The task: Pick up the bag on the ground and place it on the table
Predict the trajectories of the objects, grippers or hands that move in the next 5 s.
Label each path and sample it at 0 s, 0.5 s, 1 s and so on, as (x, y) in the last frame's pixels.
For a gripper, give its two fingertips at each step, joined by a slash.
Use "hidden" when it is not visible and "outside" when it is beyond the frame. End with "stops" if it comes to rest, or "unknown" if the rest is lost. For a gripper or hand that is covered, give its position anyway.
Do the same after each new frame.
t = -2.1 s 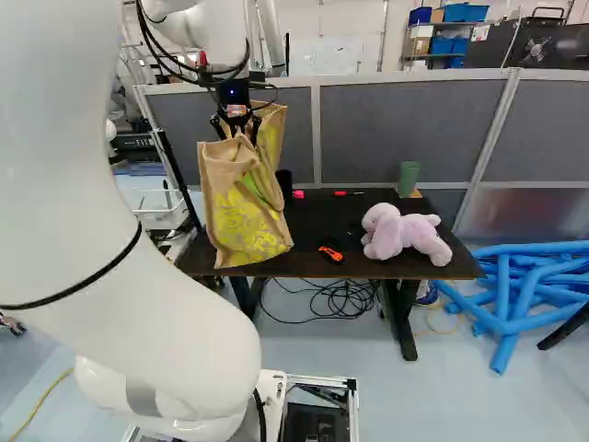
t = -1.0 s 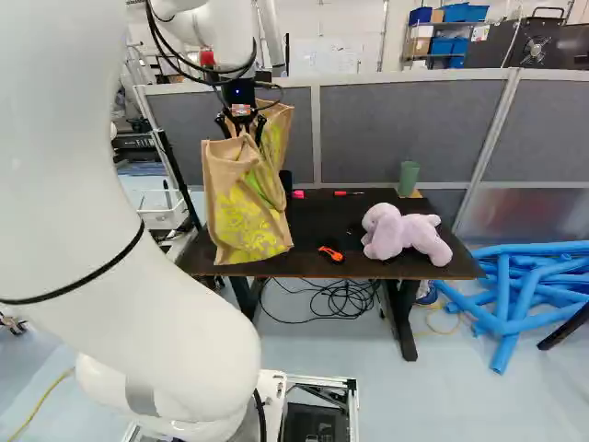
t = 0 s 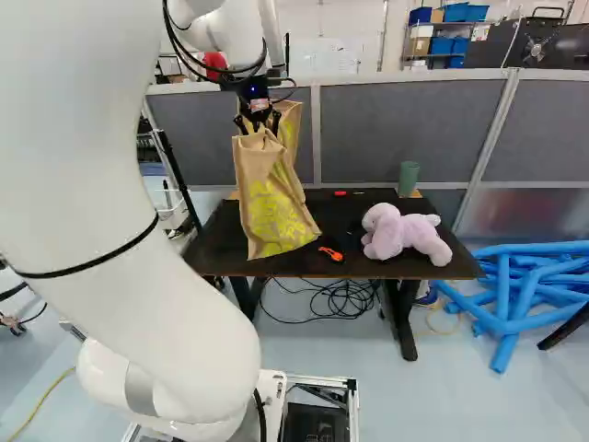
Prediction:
tan tote bag with yellow print: (274, 189) (275, 189) (273, 193) (269, 203) (268, 208) (267, 209) (265, 210) (265, 213) (266, 221) stops
robot's right gripper: (269, 170)/(271, 170) (269, 170)/(270, 170) (268, 177)/(269, 177) (263, 187)/(264, 187) (263, 194)/(265, 193) (261, 198)/(262, 197) (260, 198)/(262, 197) (260, 198)/(262, 197) (247, 199)/(273, 191) (241, 197)/(277, 187) (240, 190)/(276, 180)

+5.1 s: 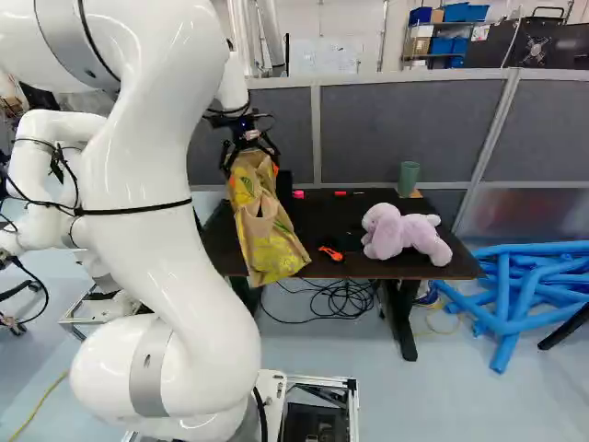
tan tote bag with yellow print: (265, 221) (264, 220) (264, 220) (264, 220) (264, 220) (265, 219) (267, 212) (270, 204) (271, 196) (272, 189) (273, 183)
robot's right gripper: (239, 188)/(276, 178) (236, 179)/(275, 169) (232, 172)/(273, 161) (228, 163)/(272, 153) (225, 155)/(270, 145) stops

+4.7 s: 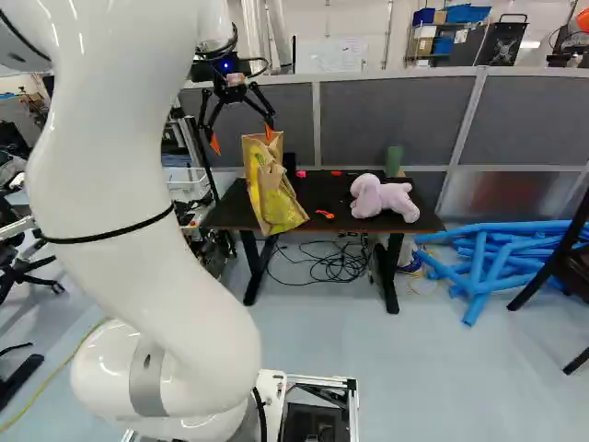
robot's right gripper: (225, 155)/(270, 145) (225, 155)/(270, 145) (225, 155)/(270, 145) (225, 155)/(270, 145) (226, 156)/(271, 146) (229, 160)/(273, 150) (233, 167)/(276, 156) (239, 175)/(279, 165) (245, 183)/(283, 174) (249, 190)/(287, 183) (253, 196)/(290, 191)

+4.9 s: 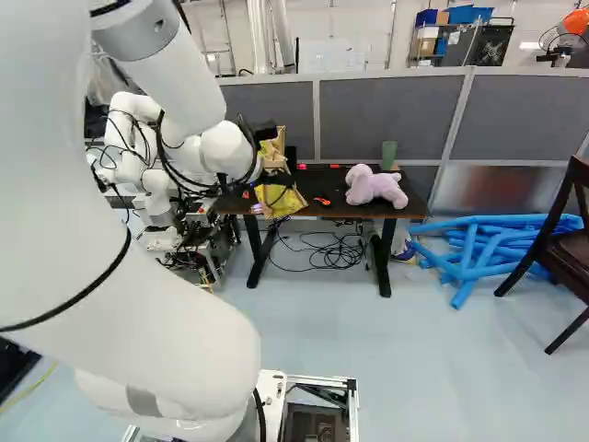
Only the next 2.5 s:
robot's right gripper: (252, 195)/(290, 190) (254, 200)/(292, 197) (255, 204)/(294, 203) (255, 207)/(295, 207) stops

